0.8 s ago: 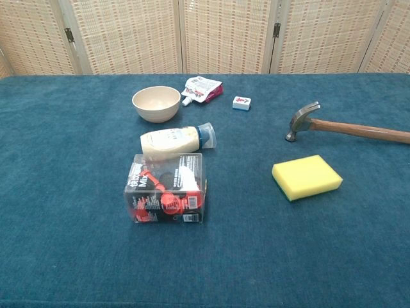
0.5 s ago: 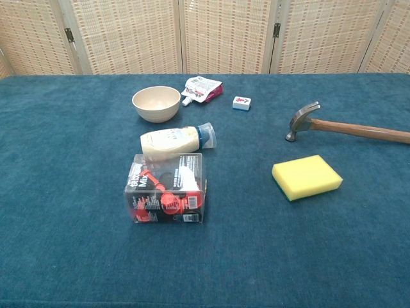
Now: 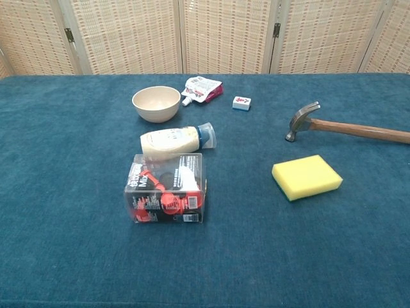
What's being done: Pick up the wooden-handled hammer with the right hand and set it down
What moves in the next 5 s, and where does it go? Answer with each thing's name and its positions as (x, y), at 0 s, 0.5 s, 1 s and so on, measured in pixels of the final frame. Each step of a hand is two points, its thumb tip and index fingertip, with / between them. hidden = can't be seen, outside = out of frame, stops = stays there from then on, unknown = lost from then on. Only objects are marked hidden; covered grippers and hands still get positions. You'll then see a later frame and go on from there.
wooden-handled claw hammer: (344, 127) (344, 127) (344, 127) (344, 127) (344, 127) (344, 126) (344, 122) (341, 107) (340, 96) (363, 115) (361, 120)
right robot hand: outside (409, 98)/(395, 68) (368, 113)/(354, 88) (333, 128)/(321, 108) (328, 137)/(320, 123) (329, 133)/(321, 131) (329, 128)/(321, 129) (327, 114)/(318, 115) (329, 105)/(316, 105) (357, 123)/(341, 118) (352, 127)/(337, 123)

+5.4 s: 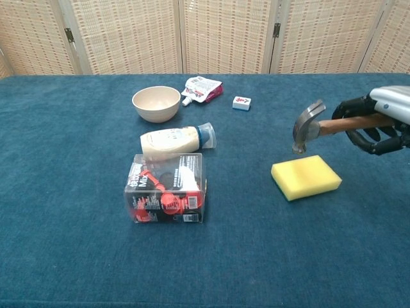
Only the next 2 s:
wooden-handled claw hammer: (359, 124) (364, 125) (354, 122) (339, 124) (339, 132)
right robot hand: (348, 131)/(334, 127) (354, 133)/(339, 131) (344, 129)/(330, 128) (339, 121)/(325, 104) (353, 116)/(336, 74)

